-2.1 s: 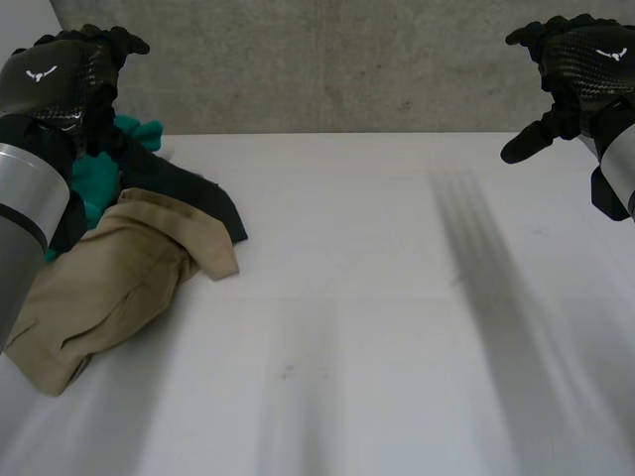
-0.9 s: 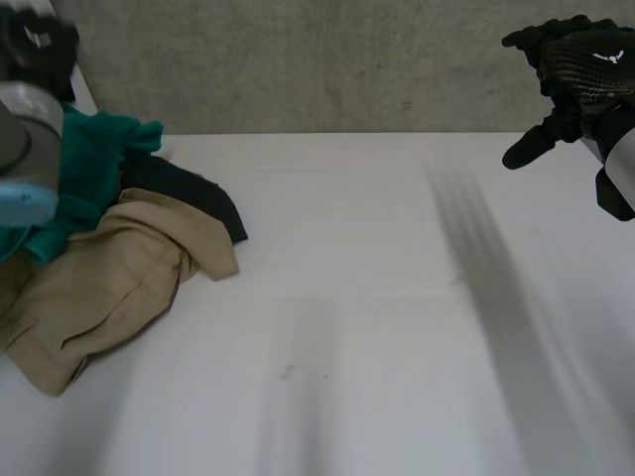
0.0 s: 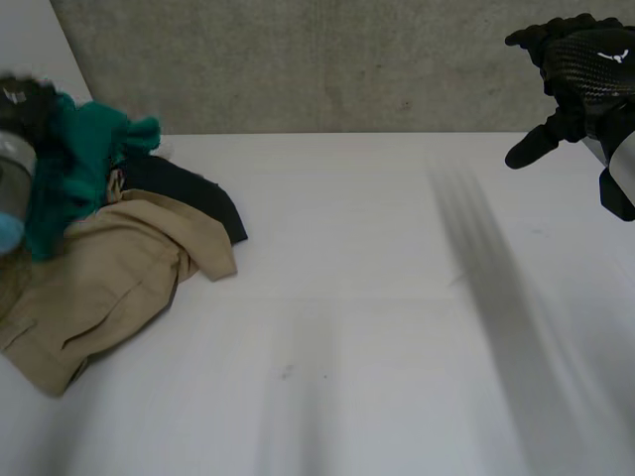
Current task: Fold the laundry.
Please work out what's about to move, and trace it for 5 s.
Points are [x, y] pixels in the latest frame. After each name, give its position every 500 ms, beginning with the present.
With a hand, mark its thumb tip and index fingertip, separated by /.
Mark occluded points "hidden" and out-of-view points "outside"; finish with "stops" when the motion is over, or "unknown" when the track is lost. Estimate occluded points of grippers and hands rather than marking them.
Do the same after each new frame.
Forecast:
green towel: [69, 167] [180, 153] [361, 294] [361, 294] [365, 276] [379, 223] [376, 257] [347, 226] [369, 246] [396, 280] [405, 272]
left robot hand: [52, 134]/[56, 97] outside [303, 241]/[323, 137] [272, 365]/[302, 282] [293, 288]/[310, 246] [262, 214]/[275, 186] [273, 230]/[278, 208] [289, 120]/[295, 93] [264, 177]/[270, 151] [234, 248]/[243, 189] [246, 258]/[259, 179]
right robot hand: [509, 163]/[507, 42] [511, 186]/[501, 75] [508, 230]/[484, 138] [477, 317]/[435, 256] [458, 265]/[426, 225] [514, 158]/[484, 109] [447, 186]/[419, 104] [420, 268]/[419, 207] [427, 244]/[417, 211] [454, 229]/[427, 164] [461, 258]/[432, 169]

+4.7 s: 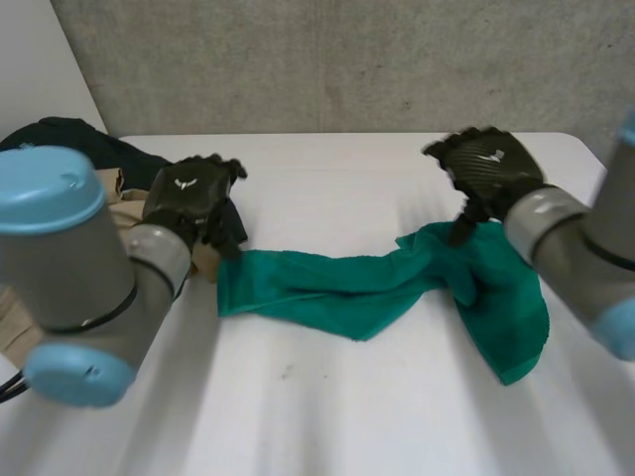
green towel: [402, 290] [407, 260] [412, 230] [417, 206] [417, 206] [396, 194] [343, 169] [335, 191] [347, 246] [358, 280] [360, 235]
left robot hand: [233, 256]/[244, 175] [254, 260]/[269, 182] [275, 264]/[294, 189] [300, 264]/[323, 196] [310, 251]/[330, 202] [295, 170]/[312, 130] [286, 79]/[301, 30] [211, 58]/[222, 15] [221, 148]/[229, 114] [219, 210]/[225, 183] [173, 156]/[177, 131]
right robot hand: [454, 241]/[425, 152] [465, 269]/[437, 180] [476, 298]/[449, 208] [485, 322]/[458, 233] [487, 336]/[460, 247] [519, 288]/[504, 200] [456, 239]/[451, 170] [506, 121]/[490, 91] [500, 208]/[485, 170] [510, 263]/[495, 220] [579, 187]/[569, 154]

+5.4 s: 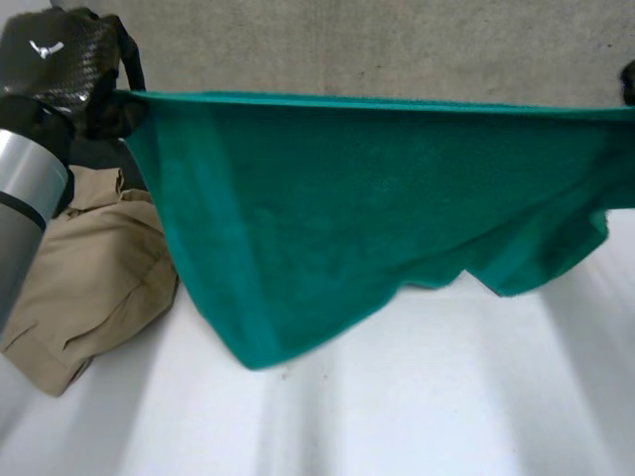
green towel: [362, 198] [382, 174] [359, 126] [377, 249] [398, 291] [410, 301] [410, 289] [409, 284] [440, 290] [421, 291] [394, 292]
left robot hand: [137, 114]/[139, 90] [179, 169]/[185, 147] outside [188, 282]/[201, 246] [173, 372]/[201, 322] [192, 326]/[216, 285] [227, 247]/[245, 185] [242, 244]/[265, 160] [243, 259]/[272, 167] [234, 257]/[262, 156] [239, 260]/[268, 157]
right robot hand: [633, 127]/[628, 101] [613, 131]/[592, 107] [561, 128]/[550, 100] [535, 291]/[521, 264] [606, 338]/[595, 306] [623, 310]/[598, 274] [600, 252]/[568, 194] [608, 265]/[583, 212] [631, 307]/[614, 278] [347, 296]/[325, 268] [347, 301]/[325, 273]

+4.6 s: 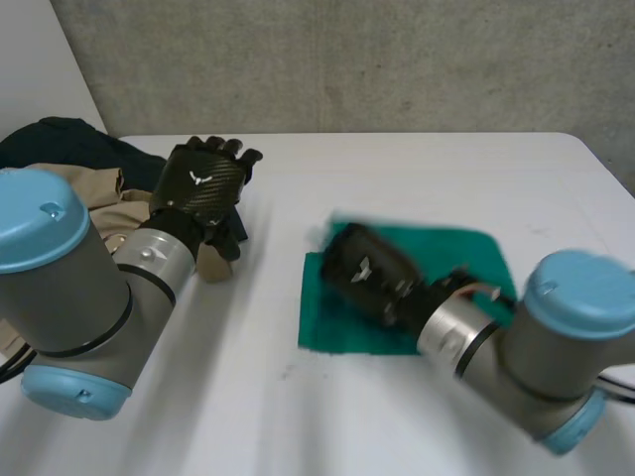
green towel: [409, 290] [390, 292] [375, 297] [374, 302] [367, 304] [356, 308] [360, 311] [362, 312] [432, 260] [510, 216] [595, 206]
left robot hand: [232, 258]/[260, 156] [240, 260]/[270, 157] [270, 261]/[301, 157] [344, 287]/[373, 195] [344, 326]/[370, 259] [327, 318]/[352, 253] [313, 306]/[344, 227] [310, 268]/[352, 175] [344, 270]/[408, 166] [373, 271]/[457, 158] [374, 254]/[454, 135]
right robot hand: [347, 296]/[325, 268] [347, 302]/[324, 274] [368, 300]/[347, 256] [441, 294]/[424, 203] [445, 312]/[423, 228] [432, 310]/[405, 224] [436, 318]/[409, 231] [439, 339]/[417, 252] [483, 270]/[472, 211] [541, 216]/[541, 182] [632, 224]/[633, 198]

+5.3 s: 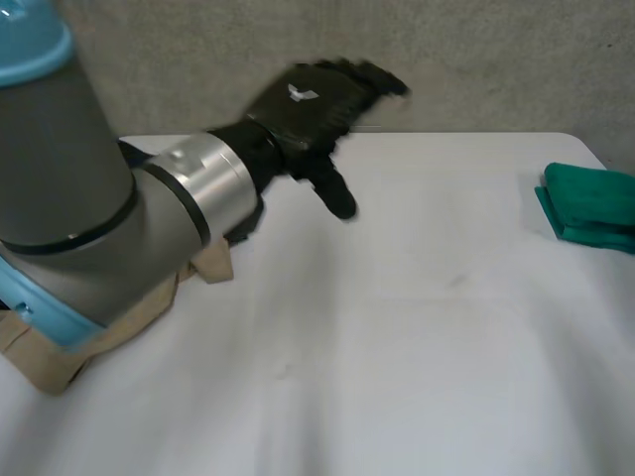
khaki shorts: [95, 266] [95, 266] [63, 256] [209, 272] [354, 288] [383, 292] [383, 294] [383, 294] [314, 241] [285, 228] [314, 265]
left robot hand: [349, 215]/[407, 91] [77, 213]/[86, 177] [30, 208]/[32, 183] [148, 234]/[162, 177] [266, 259]/[292, 170] [266, 264]/[293, 180] [237, 265]/[261, 195] [250, 270]/[269, 223] [298, 156]/[319, 119] [293, 160]/[314, 111] [234, 294]/[254, 226]
right robot hand: outside [528, 291]/[486, 204] [525, 317]/[483, 231] [523, 299]/[484, 210] [521, 281]/[484, 189] [508, 283]/[466, 195] [491, 291]/[443, 208] [495, 306]/[450, 224] [508, 278]/[473, 189] [499, 285]/[468, 200] [472, 332]/[436, 265]

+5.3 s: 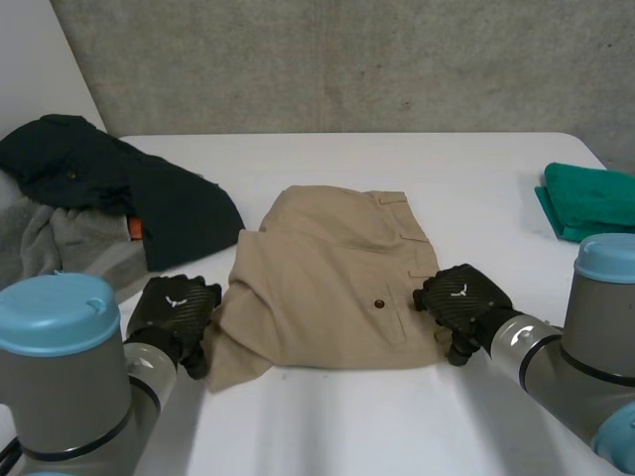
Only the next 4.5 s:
khaki shorts: [331, 287] [303, 182] [333, 231] [353, 268] [353, 268] [353, 266] [353, 266] [349, 254] [325, 296] [313, 281]
left robot hand: [199, 375]/[218, 296] [139, 106]/[150, 58] [203, 98]/[210, 25] [244, 84]/[250, 0] [245, 374]/[274, 283] [248, 375]/[271, 304] [259, 353]/[282, 295] [232, 334]/[263, 265] [206, 403]/[256, 305] [215, 306]/[243, 245]
right robot hand: [455, 361]/[417, 303] [511, 155]/[481, 107] [474, 158]/[457, 87] [468, 118]/[450, 13] [503, 297]/[462, 231] [508, 324]/[468, 282] [514, 324]/[477, 284] [555, 308]/[510, 265] [549, 377]/[476, 271] [494, 358]/[453, 293]

